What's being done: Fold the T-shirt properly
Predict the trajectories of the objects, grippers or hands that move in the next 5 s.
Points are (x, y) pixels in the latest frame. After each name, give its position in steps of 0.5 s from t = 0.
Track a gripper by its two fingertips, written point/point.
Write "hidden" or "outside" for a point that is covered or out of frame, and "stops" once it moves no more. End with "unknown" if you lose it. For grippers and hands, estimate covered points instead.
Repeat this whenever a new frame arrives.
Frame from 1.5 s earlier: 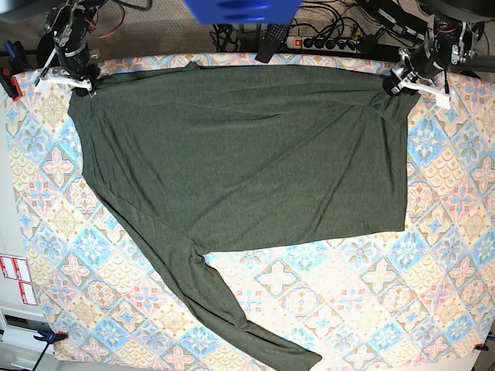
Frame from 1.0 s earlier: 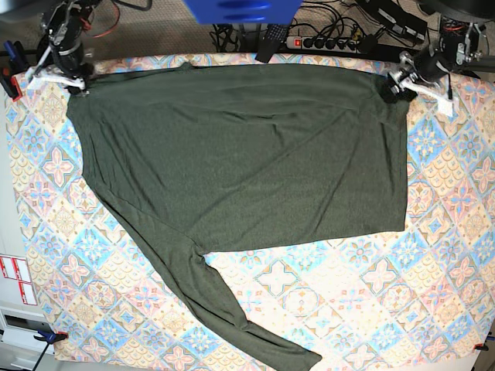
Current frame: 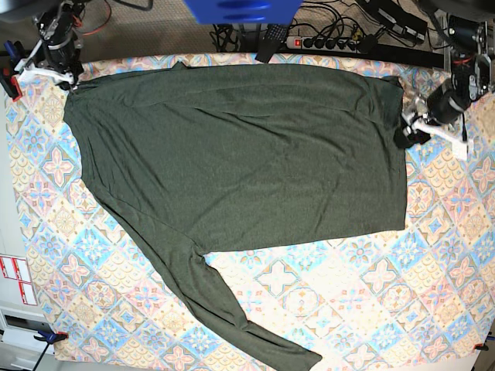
dark green long-sleeved T-shirt: (240, 168) (240, 168) (240, 168) (240, 168) (240, 168) (240, 168) (237, 167) (234, 167) (231, 164) stops
robot's left gripper: (408, 135)/(392, 144) (422, 167)/(407, 179) (416, 208)/(399, 220) (406, 203)/(387, 213) (404, 200)/(386, 210) (378, 197)/(368, 201) (363, 192)/(361, 193) (364, 177)/(362, 177) (370, 166)/(369, 166) (369, 157)/(367, 157) (369, 155)/(367, 155)
robot's right gripper: (78, 84)/(74, 73) (76, 120)/(71, 109) (113, 179)/(105, 171) (113, 169)/(104, 160) (113, 170)/(104, 161) (112, 170)/(104, 162) (102, 171)/(93, 164) (93, 189)/(79, 186) (106, 198)/(93, 203) (117, 191)/(105, 197) (111, 197)/(99, 202)

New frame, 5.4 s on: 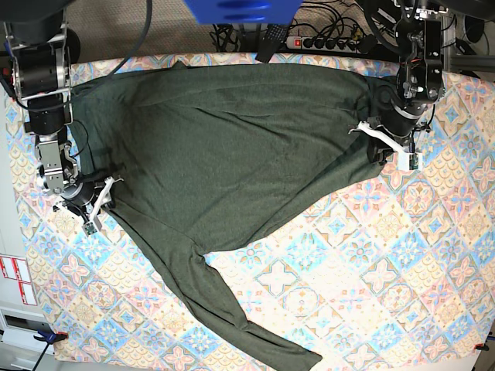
dark green long-sleeved T-shirt: (228, 162) (229, 162) (229, 161) (228, 156) (227, 149) (225, 140) (224, 141) (220, 141) stops
robot's left gripper: (369, 156)/(367, 156) (368, 156)/(367, 156) (368, 156)/(367, 156) (371, 152)/(369, 152) (393, 150)/(392, 150) (394, 146)/(392, 146) (422, 150)/(420, 151) (407, 135)/(406, 135) (401, 118)/(400, 118) (410, 120)/(392, 122) (410, 144)/(383, 145)
robot's right gripper: (111, 196)/(99, 200) (122, 199)/(119, 200) (120, 193)/(119, 194) (104, 182)/(103, 182) (97, 155)/(96, 156) (78, 136)/(77, 137) (71, 132)/(70, 132) (72, 122)/(71, 122) (74, 114)/(73, 115) (75, 115)/(66, 117) (84, 155)/(75, 159)

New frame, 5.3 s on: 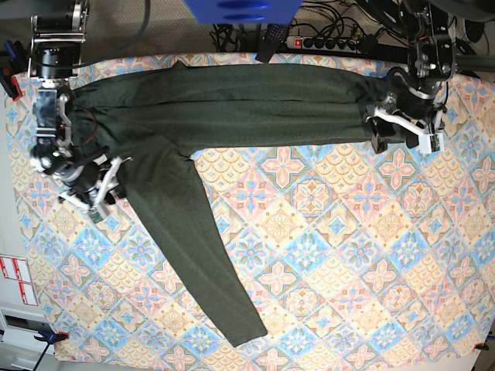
dark green long-sleeved T-shirt: (219, 141) (219, 141) (219, 141) (219, 141) (219, 141) (220, 140) (222, 139) (225, 135) (228, 129) (230, 126) (232, 122)
robot's right gripper: (121, 188)/(113, 193) (124, 204)/(113, 209) (139, 205)/(123, 210) (148, 205)/(133, 209) (152, 209)/(136, 213) (151, 202)/(136, 204) (162, 196)/(161, 196) (168, 188)/(167, 189) (176, 161)/(175, 162) (192, 132)/(191, 133) (221, 82)/(220, 84)

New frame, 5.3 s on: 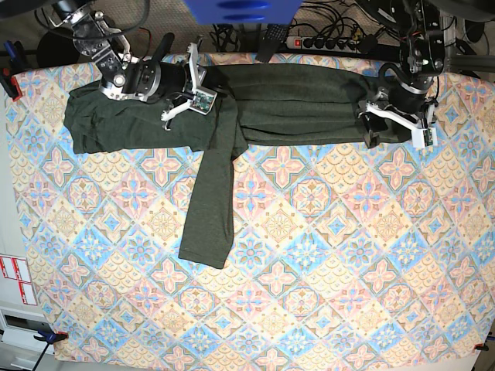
dark green long-sleeved T-shirt: (234, 120) (234, 120) (234, 120) (234, 120) (234, 120) (234, 120) (234, 120) (237, 115) (238, 110) stops
robot's left gripper: (391, 136)/(363, 140) (353, 176)/(323, 176) (295, 211)/(268, 211) (253, 222)/(227, 226) (235, 213)/(208, 217) (219, 202)/(193, 199) (207, 194)/(206, 194) (248, 185)/(247, 185) (290, 172)/(289, 172) (325, 132)/(324, 132) (320, 98)/(317, 98)
robot's right gripper: (219, 83)/(217, 88) (181, 134)/(173, 142) (177, 136)/(169, 144) (177, 137)/(169, 145) (177, 137)/(169, 145) (179, 141)/(171, 149) (180, 132)/(172, 140) (175, 131)/(167, 139) stops

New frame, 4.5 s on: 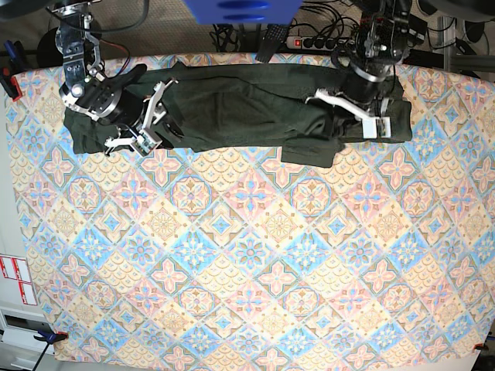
robot's left gripper: (325, 132)/(324, 132) (320, 98)/(317, 98) (334, 120)/(310, 119) (341, 157)/(316, 159) (329, 158)/(305, 161) (293, 145)/(291, 145) (336, 145)/(334, 145) (398, 125)/(396, 125) (401, 128)/(396, 129) (424, 121)/(404, 126) (420, 103)/(393, 107)

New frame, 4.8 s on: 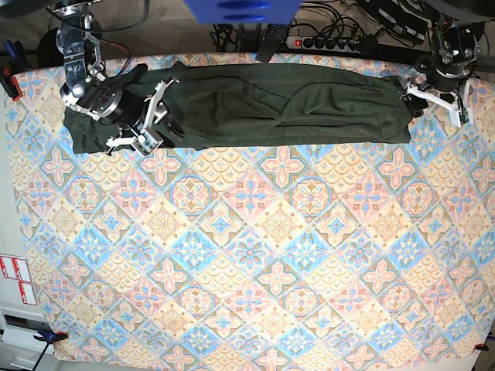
dark green long-sleeved T-shirt: (235, 107) (235, 107) (235, 107) (235, 107) (241, 107) (261, 114) (245, 113) (235, 112) (230, 112) stops
robot's left gripper: (434, 102)/(408, 109) (413, 105)/(386, 108) (407, 101)/(381, 104) (376, 102)/(356, 104) (381, 107)/(377, 107) (423, 133)/(419, 134) (357, 124)/(353, 124) (319, 115)/(315, 114) (286, 118)/(282, 117) (289, 112)/(272, 107) (329, 125)/(298, 116)
robot's right gripper: (178, 129)/(170, 137) (184, 125)/(176, 134) (184, 125)/(176, 133) (184, 125)/(176, 133) (184, 125)/(176, 133) (184, 126)/(176, 134) (178, 130)/(170, 138) (164, 137)/(156, 144) stops

